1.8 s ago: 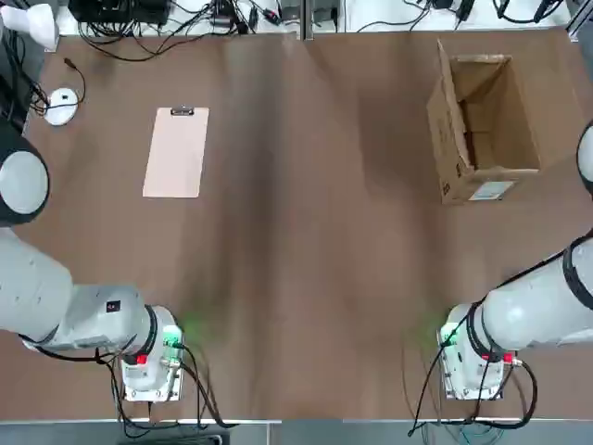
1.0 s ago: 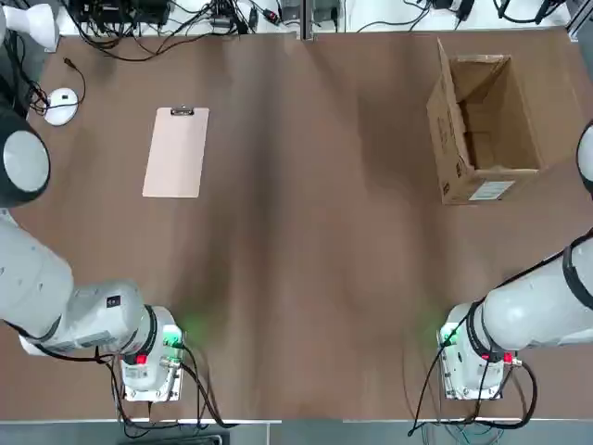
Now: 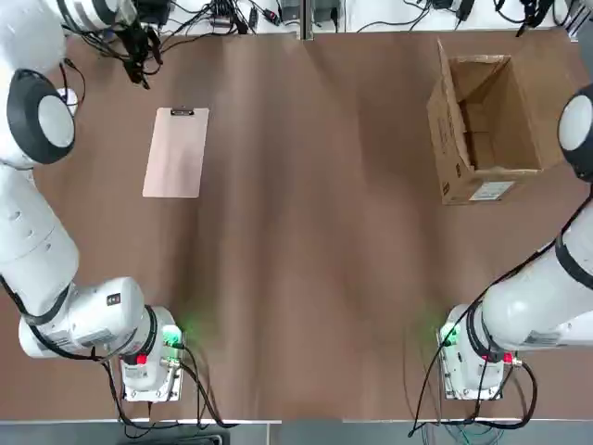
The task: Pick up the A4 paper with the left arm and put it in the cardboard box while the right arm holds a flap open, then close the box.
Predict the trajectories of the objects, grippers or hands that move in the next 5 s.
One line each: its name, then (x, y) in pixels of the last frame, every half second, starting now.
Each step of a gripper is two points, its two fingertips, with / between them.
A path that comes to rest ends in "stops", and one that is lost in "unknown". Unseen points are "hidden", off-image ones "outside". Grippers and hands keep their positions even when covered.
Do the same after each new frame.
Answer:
pale pink A4 clipboard: (176, 152) (176, 152) (176, 152) (176, 152) (176, 152) (175, 152) (174, 153) (173, 152) (172, 141) (156, 124) (145, 110)
brown cardboard box: (492, 127) (492, 127) (492, 127) (492, 127) (492, 127) (493, 127) (493, 129) (488, 129) (464, 123) (418, 119) (386, 122)
left gripper: (147, 89)/(160, 65) (158, 98)/(170, 78) (169, 106)/(179, 91) (180, 115)/(189, 104) (179, 124)/(188, 111) (180, 121)/(187, 113) (182, 116)/(187, 113) (183, 114)/(187, 112) (180, 101)/(184, 99) (171, 82)/(175, 80) (167, 67)/(172, 65)
right gripper: (518, 35)/(532, 26) (516, 46)/(523, 30) (514, 57)/(513, 35) (511, 68)/(504, 39) (509, 74)/(502, 48) (507, 70)/(504, 57) (504, 67)/(504, 62) (499, 63)/(500, 60) (474, 58)/(477, 55) (434, 57)/(438, 55) (407, 62)/(411, 61)

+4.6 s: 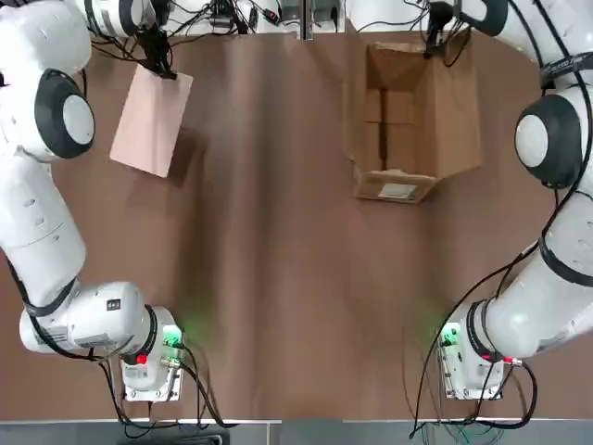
pale pink A4 clipboard: (152, 121) (143, 108) (135, 95) (128, 85) (133, 85) (156, 87) (191, 92) (222, 92) (255, 83) (284, 75) (298, 79)
brown cardboard box: (409, 119) (381, 123) (353, 128) (330, 132) (324, 132) (320, 134) stops
left gripper: (169, 78)/(173, 76) (167, 65)/(171, 62) (165, 51)/(169, 49) (163, 40)/(168, 38) (169, 39)/(174, 36) (189, 37)/(194, 35) (212, 37)/(218, 35) (235, 33)/(241, 31) (257, 21)/(263, 19) (277, 11)/(282, 8) (292, 19)/(297, 17)
right gripper: (426, 57)/(430, 55) (402, 64)/(406, 62) (378, 71)/(382, 69) (358, 78)/(361, 76) (353, 81)/(357, 80) (349, 85)/(354, 84) (345, 88)/(355, 85) (352, 69)/(362, 62) (400, 43)/(412, 38) (452, 21)/(464, 19) (468, 14)/(496, 17)

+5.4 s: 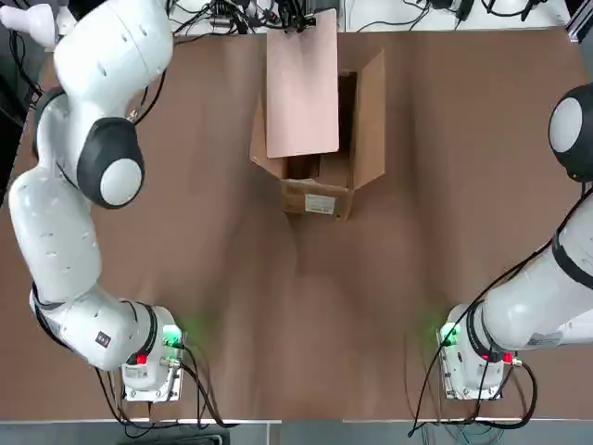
pale pink A4 clipboard: (302, 86) (309, 89) (315, 83) (318, 89) (319, 102) (321, 114) (321, 124) (321, 130) (322, 136) (319, 157) (319, 157)
left gripper: (297, 31)/(303, 28) (305, 35)/(310, 32) (309, 29)/(314, 25) (313, 34)/(319, 31) (316, 49)/(321, 46) (318, 63)/(324, 60) (319, 73)/(324, 69) (319, 82)/(324, 78) (320, 92)/(324, 87) (317, 101)/(323, 87) (311, 79)/(318, 63)
right gripper: (488, 12)/(523, 20) (487, 15)/(522, 22) (484, 14)/(517, 24) (483, 14)/(516, 24) (483, 14)/(516, 24) (483, 14)/(515, 24) (483, 14)/(515, 25) (482, 17)/(514, 27) (480, 22)/(512, 32) (473, 33)/(504, 42) (456, 61)/(472, 65)

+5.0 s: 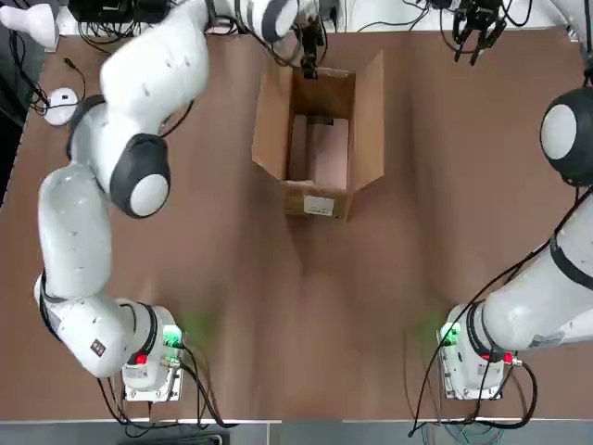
left gripper: (311, 79)/(318, 63) (249, 67)/(256, 56) (245, 95)/(248, 87) (279, 91)/(282, 85) (303, 93)/(307, 89) (310, 102)/(314, 100) (310, 104)/(314, 101) (302, 92)/(306, 88) (266, 62)/(271, 58) (232, 44)/(236, 40) outside
right gripper: (456, 61)/(472, 65) (441, 82)/(447, 83) (423, 93)/(426, 94) (398, 101)/(401, 102) (376, 105)/(379, 106) (356, 105)/(360, 105) (341, 112)/(344, 113) (340, 118)/(343, 118) (340, 118)/(344, 119) (357, 106)/(360, 106) (396, 76)/(399, 76)

